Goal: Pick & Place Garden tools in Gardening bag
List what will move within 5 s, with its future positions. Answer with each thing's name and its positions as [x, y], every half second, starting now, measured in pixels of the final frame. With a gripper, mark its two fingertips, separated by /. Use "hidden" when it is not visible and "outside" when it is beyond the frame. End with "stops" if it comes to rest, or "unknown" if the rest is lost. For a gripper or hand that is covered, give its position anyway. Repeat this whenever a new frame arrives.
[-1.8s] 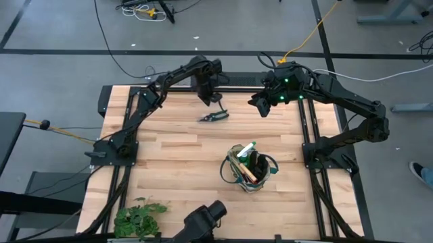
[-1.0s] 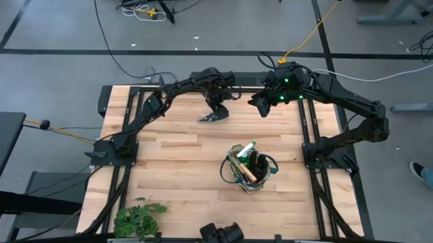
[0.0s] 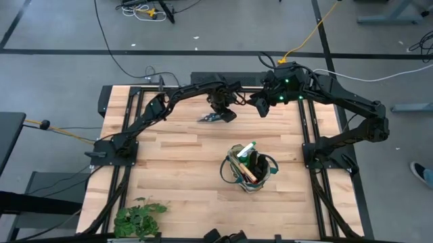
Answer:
robot's left gripper: [221, 115]/[226, 121] [213, 111]/[218, 117] [208, 114]/[212, 120] [209, 114]/[211, 121] [212, 113]/[215, 119] [213, 113]/[217, 120] [213, 113]/[214, 116] [212, 112]/[213, 115] [210, 112]/[211, 113] [212, 112]/[215, 118] [209, 112]/[211, 116]

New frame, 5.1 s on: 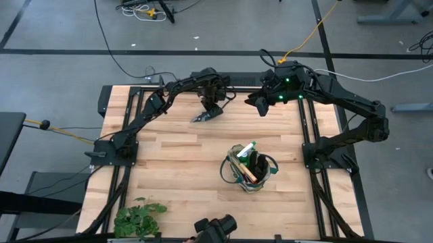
green-handled pruning shears: [208, 115] [204, 115] [205, 112] [214, 123] [223, 134] [236, 143] [246, 150] [249, 157] [247, 158] [246, 164] [246, 168]
robot's left gripper: [209, 113]/[211, 117] [205, 114]/[206, 116] [206, 111]/[207, 113] [211, 117]/[212, 118] [224, 131]/[225, 133] [240, 138]/[241, 140] [255, 145]/[254, 147] [257, 152]/[256, 154] [253, 154]/[252, 156] [252, 160]/[251, 162] [253, 158]/[250, 163]
robot's right gripper: [245, 102]/[248, 97] [244, 100]/[247, 96] [244, 100]/[247, 96] [244, 101]/[247, 96] [245, 99]/[248, 94] [247, 97]/[250, 92] [257, 88]/[260, 84] stops

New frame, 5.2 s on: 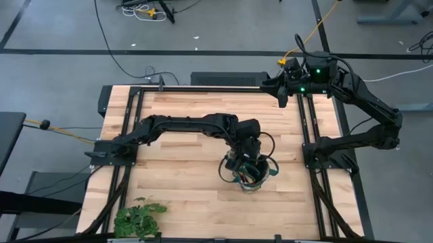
robot's left gripper: [253, 158]/[250, 163] [256, 136]/[255, 142] [249, 116]/[249, 123] [231, 109]/[231, 116] [216, 112]/[217, 119] [198, 122]/[200, 128] [186, 131]/[188, 135] [182, 138]/[183, 141] [178, 143]/[179, 147] [179, 144]/[180, 147] [180, 134]/[182, 138]
robot's right gripper: [260, 88]/[262, 83] [259, 92]/[261, 86] [265, 105]/[263, 97] [268, 121]/[266, 112] [274, 131]/[272, 123] [272, 139]/[270, 131] [271, 141]/[270, 135] [268, 143]/[268, 138] [266, 143]/[266, 138] [266, 141]/[267, 136] [269, 138]/[269, 132]

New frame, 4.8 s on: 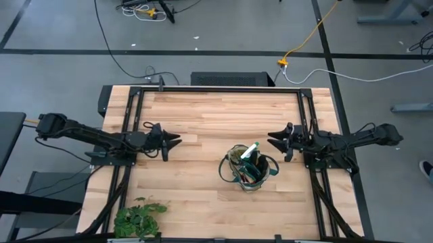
robot's left gripper: [181, 136]/[182, 140] [181, 132]/[182, 137] [182, 141]/[182, 146] [178, 137]/[177, 142] [161, 127]/[159, 133] [144, 120]/[141, 126] [145, 121]/[142, 126] [164, 135]/[163, 141] stops
robot's right gripper: [267, 139]/[268, 134] [271, 139]/[271, 133] [271, 141]/[271, 135] [273, 139]/[272, 134] [277, 137]/[276, 131] stops

